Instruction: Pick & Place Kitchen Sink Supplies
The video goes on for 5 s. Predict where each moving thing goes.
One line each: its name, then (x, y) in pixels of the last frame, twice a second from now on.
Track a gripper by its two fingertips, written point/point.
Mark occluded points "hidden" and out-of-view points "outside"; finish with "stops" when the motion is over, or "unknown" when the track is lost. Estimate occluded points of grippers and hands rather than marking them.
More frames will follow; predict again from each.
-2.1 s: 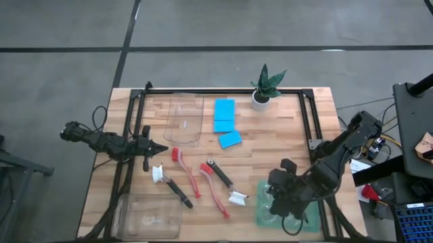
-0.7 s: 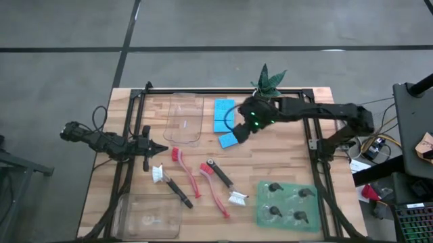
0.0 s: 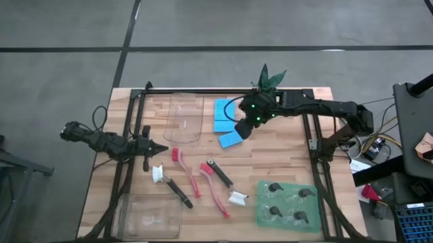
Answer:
robot's left gripper: (168, 148)/(168, 148) (168, 148)/(168, 148) (168, 148)/(168, 148) (168, 146)/(168, 146) (167, 143)/(167, 143) (166, 139)/(166, 140) (178, 138)/(178, 146) (208, 152)/(209, 163) (226, 164)/(226, 175) (233, 173)/(231, 183) (230, 176)/(228, 185)
robot's right gripper: (237, 129)/(239, 127) (254, 128)/(254, 128) (264, 136)/(264, 136) (271, 149)/(271, 149) (278, 158)/(278, 158) (281, 155)/(281, 155) (283, 159)/(283, 159) (284, 163)/(284, 163) (278, 161)/(278, 161) stops

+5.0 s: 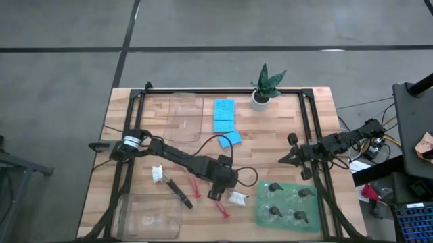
black dish brush with white bristles: (227, 183) (229, 180) (229, 178) (215, 172) (198, 175) (177, 192) (155, 209) (151, 214) stops
robot's left gripper: (230, 176)/(228, 185) (230, 179)/(229, 182) (229, 177)/(229, 179) (217, 164)/(217, 167) (190, 176)/(190, 179) (161, 201)/(161, 204) (148, 210)/(149, 213) (154, 215)/(154, 218) (155, 209)/(157, 219) (166, 197)/(167, 209) (197, 184)/(197, 197)

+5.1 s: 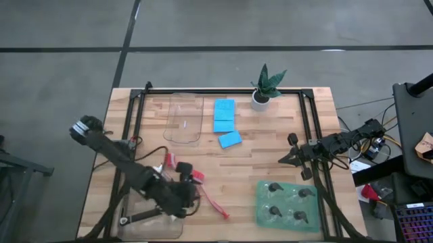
red dish brush: (208, 194) (208, 194) (208, 194) (208, 193) (210, 191) (211, 182) (181, 205) (162, 217) (154, 221) stops
red dish brush: (182, 175) (182, 175) (182, 175) (179, 179) (173, 186) stops
black dish brush with white bristles: (173, 185) (173, 185) (173, 185) (170, 189) (167, 196) stops
robot's left gripper: (201, 184)/(200, 196) (212, 187)/(209, 197) (215, 192)/(210, 201) (214, 194)/(211, 200) (218, 190)/(217, 192) (213, 182)/(213, 184) (182, 203)/(182, 205) (160, 217)/(160, 219) (155, 223)/(155, 225) (150, 222)/(150, 224) (151, 223)/(151, 225)

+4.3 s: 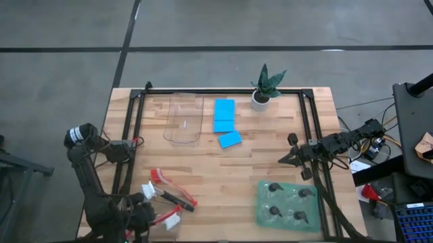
robot's left gripper: (155, 224)/(155, 226) (148, 220)/(148, 222) (151, 222)/(151, 224) (157, 218)/(157, 223) (163, 202)/(164, 210) (178, 174)/(179, 181) (187, 170)/(186, 180) (181, 175)/(179, 185) (179, 181)/(177, 189) (178, 182)/(176, 189) (178, 184)/(178, 185)

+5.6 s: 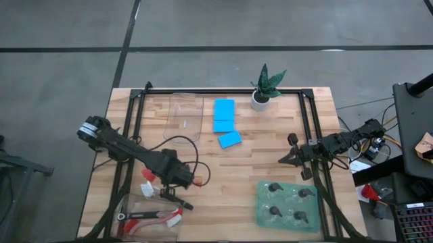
red dish brush: (171, 178) (162, 201) (155, 214) (151, 218) stops
robot's left gripper: (174, 176)/(174, 178) (162, 199)/(163, 201) (149, 213)/(150, 215) (150, 219)/(150, 221) (149, 220)/(149, 222) (147, 220)/(148, 224) (154, 205)/(156, 211) (166, 178)/(167, 186) (167, 179)/(167, 188) (166, 185)/(165, 194) (166, 186)/(164, 194)

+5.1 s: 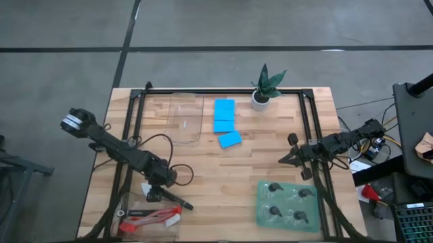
black dish brush with white bristles: (166, 196) (169, 191) (169, 190) (166, 188) (166, 189) (166, 186) (165, 184) (165, 181) (153, 199) (150, 210) (148, 214)
robot's left gripper: (167, 185)/(165, 193) (168, 182)/(168, 188) (168, 181)/(168, 183) (169, 181)/(169, 186) (168, 182)/(166, 191) (168, 182)/(167, 189) (163, 178)/(163, 183) (165, 179)/(166, 184) (150, 200)/(151, 206) (148, 211)/(149, 218) (144, 217)/(144, 224)

